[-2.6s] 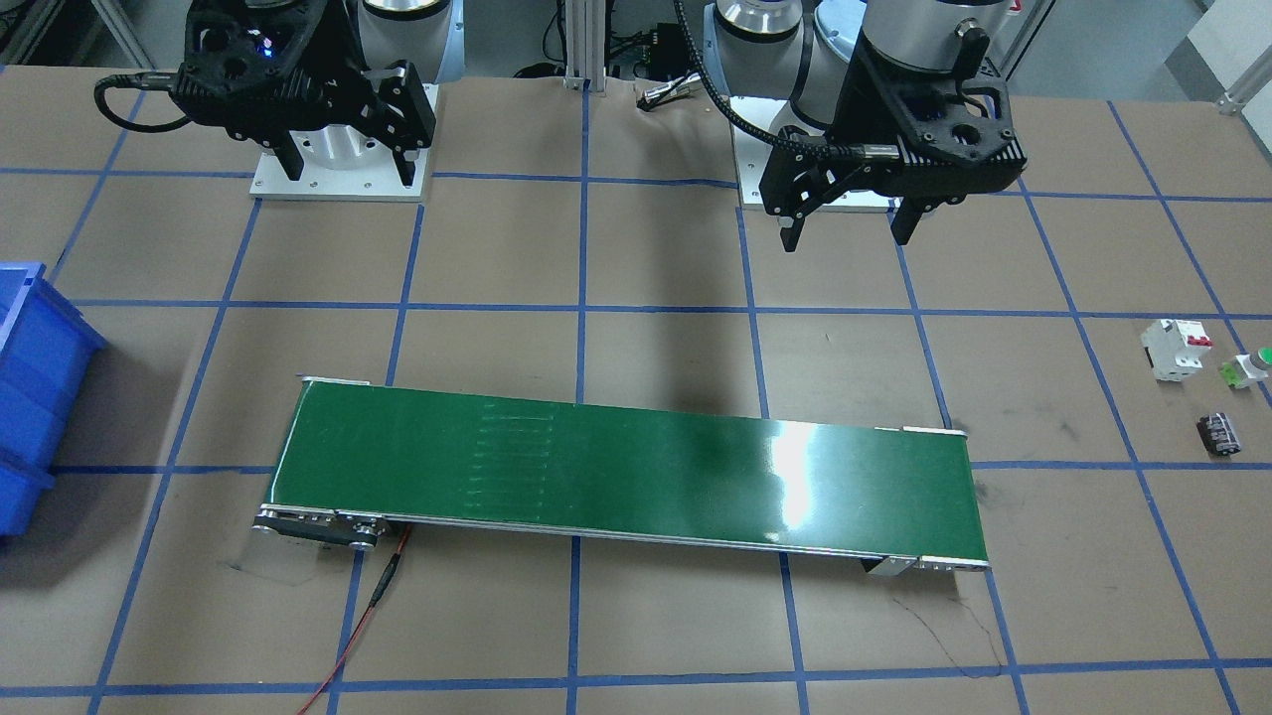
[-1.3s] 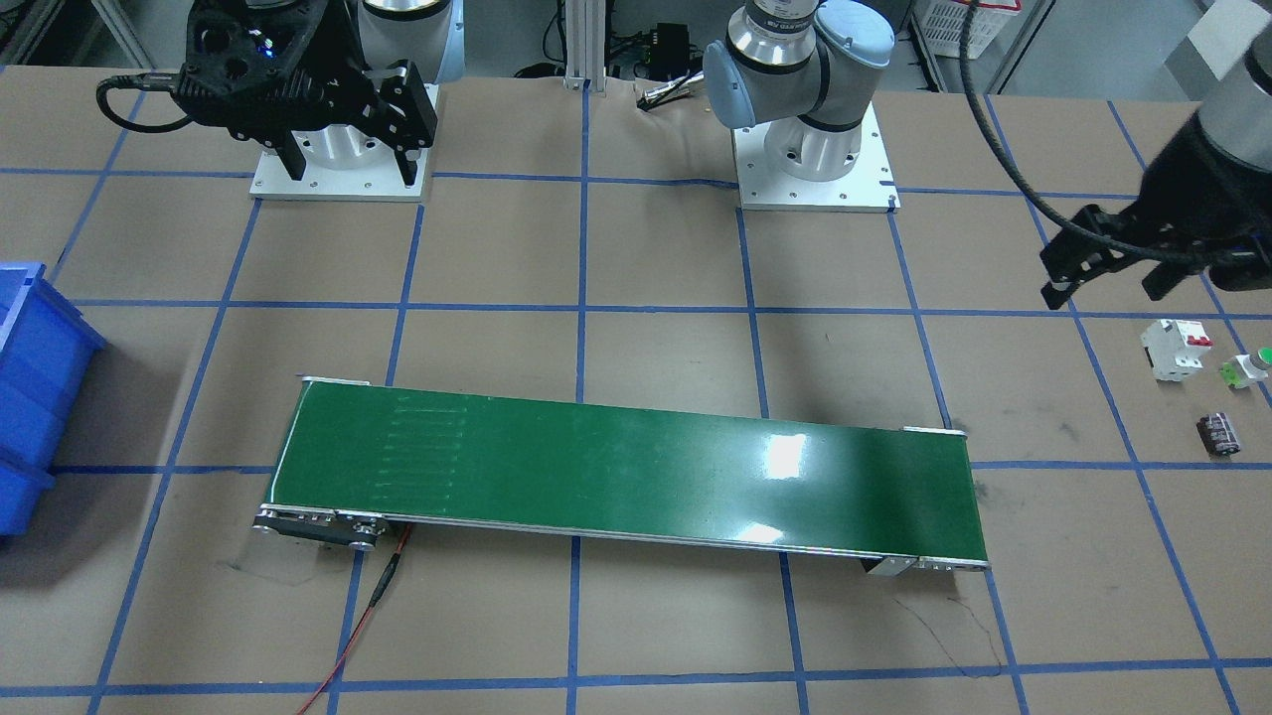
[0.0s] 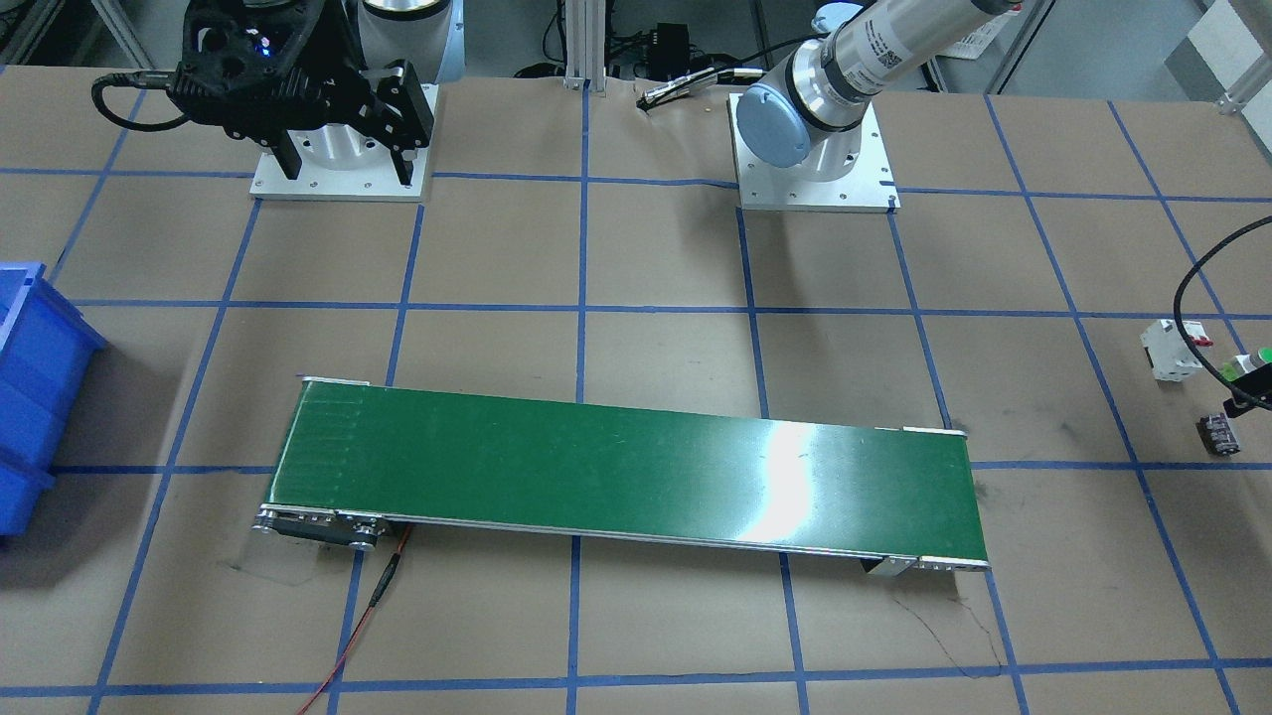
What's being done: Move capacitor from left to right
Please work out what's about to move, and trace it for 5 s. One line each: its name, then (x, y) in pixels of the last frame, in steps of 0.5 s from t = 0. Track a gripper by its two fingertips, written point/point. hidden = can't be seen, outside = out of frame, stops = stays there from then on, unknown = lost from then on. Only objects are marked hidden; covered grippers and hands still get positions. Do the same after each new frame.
robot's left gripper: outside/(1231, 411) outside/(1225, 424) outside/(1206, 433) (1257, 439)/(1194, 434) (1246, 438)/(1203, 434) (1231, 442)/(1207, 439) (1254, 409)/(1229, 407) (1167, 433)/(1138, 431) (1022, 464)/(991, 462) (946, 484)/(917, 481) (926, 484)/(899, 480)

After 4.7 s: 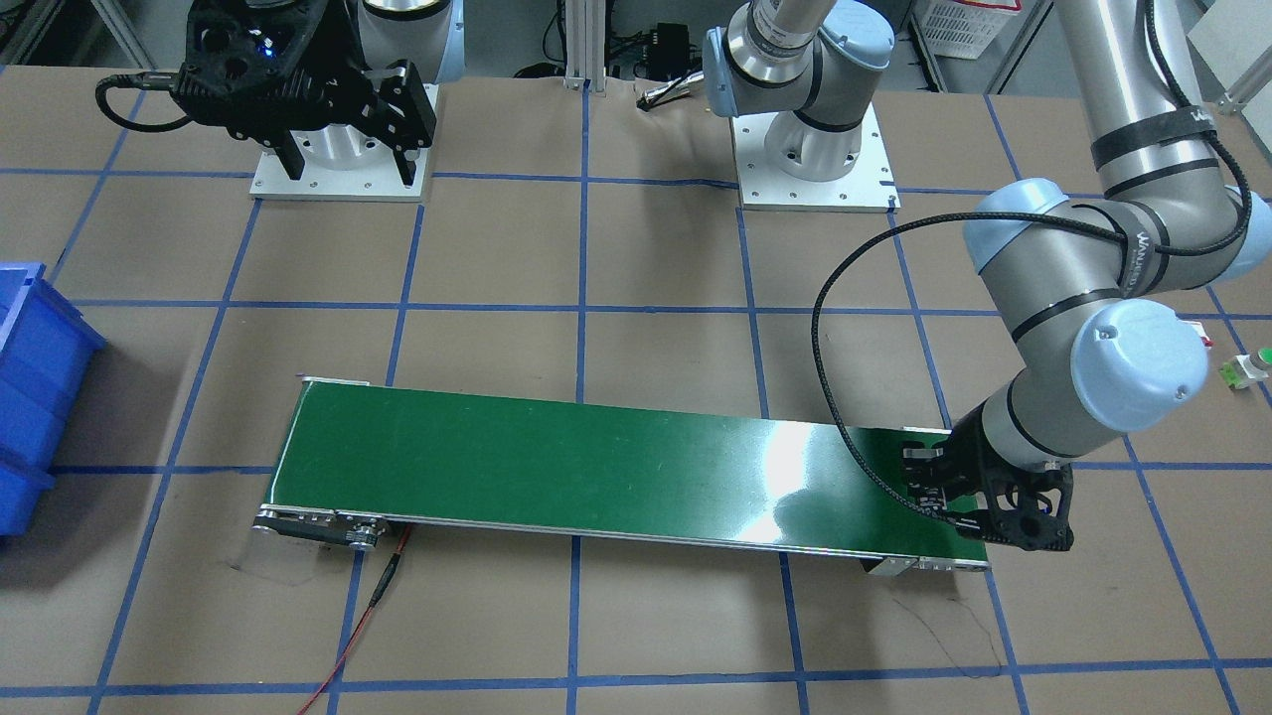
small black capacitor: hidden hidden hidden hidden (806, 478) (769, 475) (732, 473) (695, 469) (658, 466) (617, 463) (581, 459)
robot's left gripper: (941, 489)/(912, 485) (922, 482)/(895, 478) (915, 499)/(873, 493) (907, 452)/(831, 447) (881, 318)/(795, 319) (893, 265)/(802, 264) (895, 267)/(803, 265) (901, 272)/(807, 267) stops
robot's right gripper: (411, 185)/(310, 181) (410, 185)/(309, 180) (409, 185)/(309, 180) (409, 185)/(309, 181) (411, 191)/(312, 187) (415, 251)/(321, 245) (430, 353)/(342, 349) (437, 399)/(351, 395) (439, 400)/(353, 396) (468, 409)/(388, 409) (462, 427)/(389, 430)

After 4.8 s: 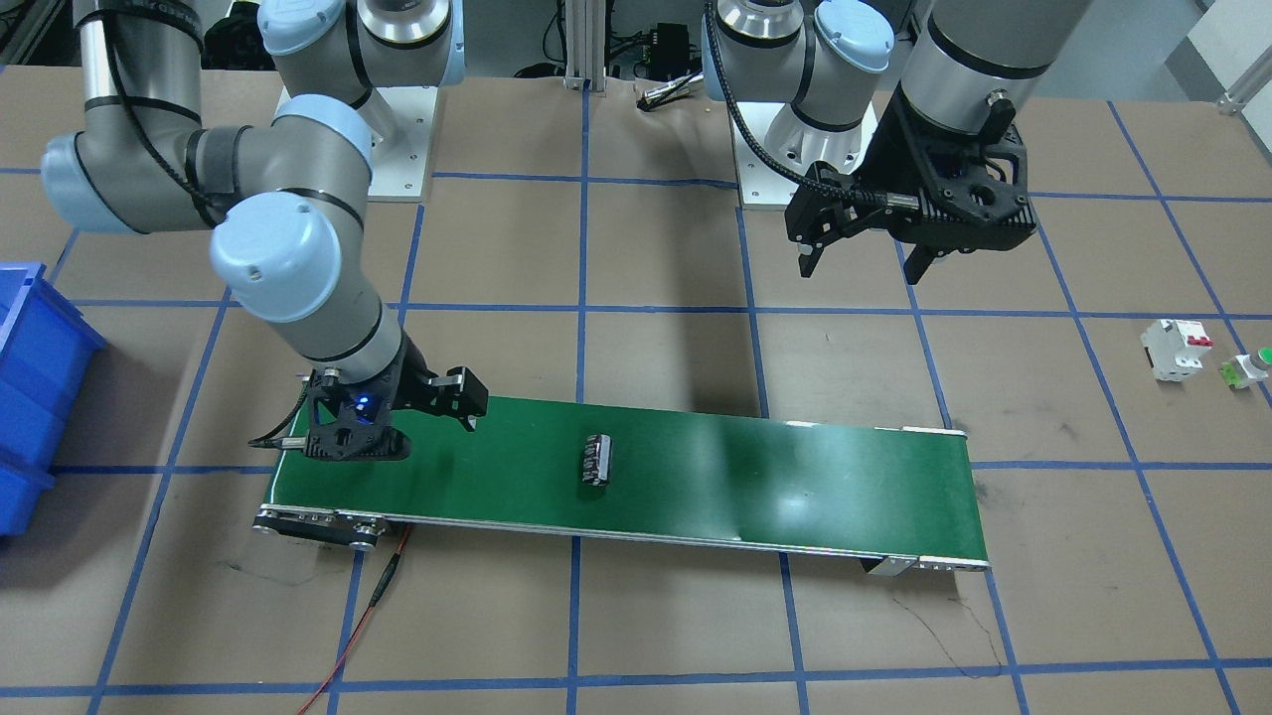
small black capacitor: (596, 461) (562, 458) (523, 455) (483, 452) (445, 449) hidden hidden hidden hidden hidden hidden
robot's right gripper: (474, 421)/(398, 423) (450, 429)/(378, 433) (445, 432)/(374, 437) (446, 438)/(375, 442) (448, 444)/(383, 444) (443, 447)/(383, 447) (387, 447)/(360, 446) (247, 447)/(216, 448) (15, 425)/outside outside outside

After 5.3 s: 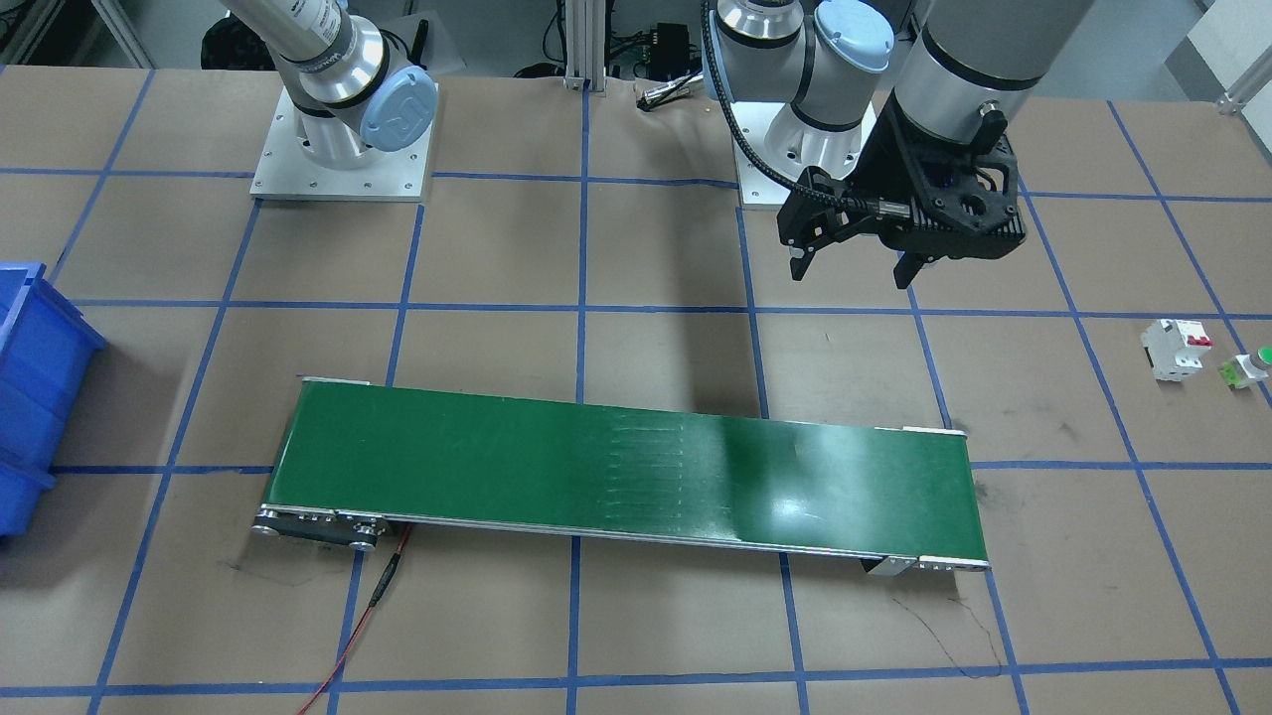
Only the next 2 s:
robot's right gripper: outside outside (40, 284)/outside (268, 243)/(160, 256) (426, 217)/(326, 220)

